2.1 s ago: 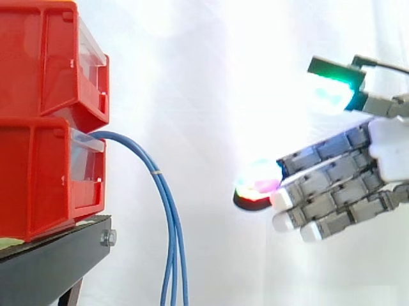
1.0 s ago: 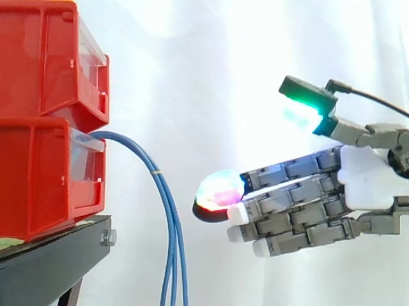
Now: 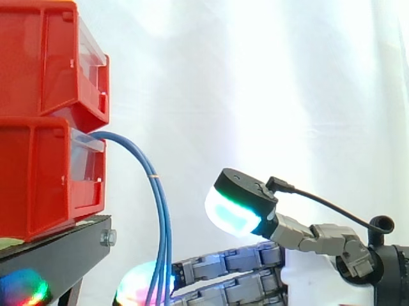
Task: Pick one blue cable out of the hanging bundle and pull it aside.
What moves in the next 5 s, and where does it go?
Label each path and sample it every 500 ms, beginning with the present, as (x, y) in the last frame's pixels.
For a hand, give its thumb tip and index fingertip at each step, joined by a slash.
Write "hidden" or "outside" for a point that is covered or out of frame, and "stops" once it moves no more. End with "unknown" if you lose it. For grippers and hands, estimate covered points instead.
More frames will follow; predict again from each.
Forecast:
blue cable: (163, 194) (168, 191) (175, 190) (178, 188) (186, 184) (198, 174) (217, 158) (216, 158) (227, 157) (232, 151) (228, 145)
blue cable: (160, 194) (166, 193) (173, 194) (176, 192) (184, 187) (196, 178) (214, 162) (214, 160) (223, 159) (229, 152) (226, 146)
blue cable: (157, 195) (164, 194) (166, 193) (166, 192) (170, 187) (175, 179) (182, 166) (188, 166) (201, 165) (206, 159) (207, 152)
five-fingered robot hand: (219, 211)/(135, 287) (214, 203)/(130, 282) (204, 171)/(127, 249) (196, 156)/(130, 229) (199, 145)/(142, 205) (207, 125)/(158, 178) (211, 108)/(169, 150) (211, 127)/(170, 149) (211, 117)/(176, 150) (212, 118)/(179, 142) (212, 109)/(181, 134)

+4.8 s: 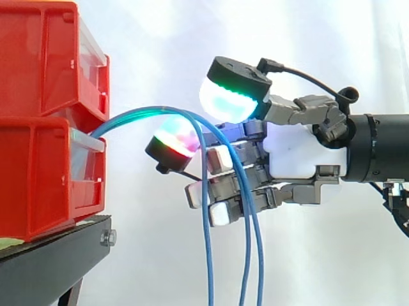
blue cable: (227, 144) (230, 147) (238, 144) (245, 133) (247, 129) (250, 122) (252, 126) (251, 126) (267, 125) (266, 122) (265, 121)
blue cable: (224, 145) (229, 147) (236, 145) (243, 134) (244, 130) (248, 122) (251, 126) (249, 127) (262, 123) (260, 119) (260, 119)
blue cable: (204, 152) (212, 152) (221, 150) (233, 138) (238, 133) (235, 128) (241, 133) (245, 132) (254, 123) (238, 134) (227, 142)
five-fingered robot hand: (214, 101)/(180, 131) (210, 121)/(183, 138) (218, 101)/(192, 138) (226, 101)/(203, 128) (232, 105)/(211, 124) (247, 96)/(208, 120) (229, 98)/(212, 124) (238, 102)/(218, 125) (259, 106)/(230, 113) (255, 98)/(229, 115) (255, 93)/(229, 119)

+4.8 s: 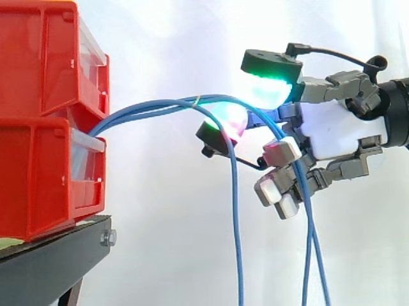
blue cable: (265, 120) (266, 124) (268, 128) (270, 131) (272, 132) (275, 133) (273, 134) (267, 134) (258, 129) (260, 126) (267, 124)
blue cable: (259, 117) (261, 121) (263, 126) (265, 130) (266, 130) (268, 131) (267, 132) (263, 134) (255, 129) (258, 126) (264, 124)
blue cable: (228, 140) (227, 143) (226, 147) (225, 149) (224, 150) (224, 151) (223, 152) (223, 153) (222, 152) (202, 166) (178, 184)
five-fingered robot hand: (253, 92)/(228, 117) (257, 95)/(231, 123) (260, 97)/(233, 130) (263, 100)/(235, 135) (261, 100)/(236, 136) (260, 101)/(237, 137) (264, 109)/(240, 139) (272, 122)/(242, 141) (278, 134)/(243, 139) (279, 125)/(244, 135) (279, 110)/(244, 131)

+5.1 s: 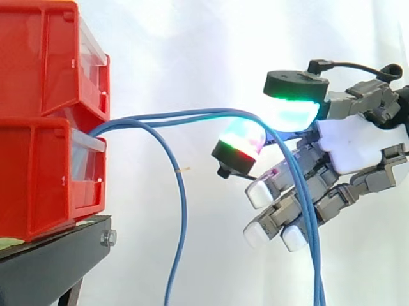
blue cable: (267, 126) (265, 132) (263, 138) (264, 145) (268, 148) (274, 149) (281, 139) (281, 134) (277, 130) (273, 127) (287, 131)
blue cable: (265, 126) (263, 132) (261, 139) (262, 146) (266, 151) (271, 151) (278, 141) (253, 151) (212, 171) (170, 191) (158, 197)
blue cable: (181, 184) (182, 184) (183, 184) (180, 187) (179, 187) (179, 187) (181, 184) (178, 186) (172, 190) (166, 193) (165, 194)
five-fingered robot hand: (278, 115)/(245, 134) (280, 124)/(247, 142) (282, 134)/(250, 151) (288, 145)/(253, 160) (294, 150)/(259, 165) (300, 152)/(265, 166) (299, 134)/(267, 153) (300, 127)/(270, 149) (301, 125)/(273, 148) (303, 124)/(276, 147) (301, 120)/(282, 148)

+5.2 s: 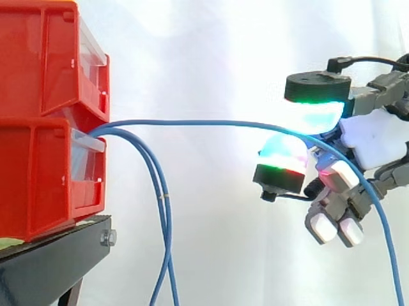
blue cable: (294, 133) (254, 128) (284, 128) (286, 146) (283, 146) (280, 141) stops
five-fingered robot hand: (299, 119)/(284, 149) (302, 123)/(284, 150) (302, 121)/(282, 147) (314, 140)/(289, 167) (314, 143)/(286, 168) (311, 140)/(281, 163) stops

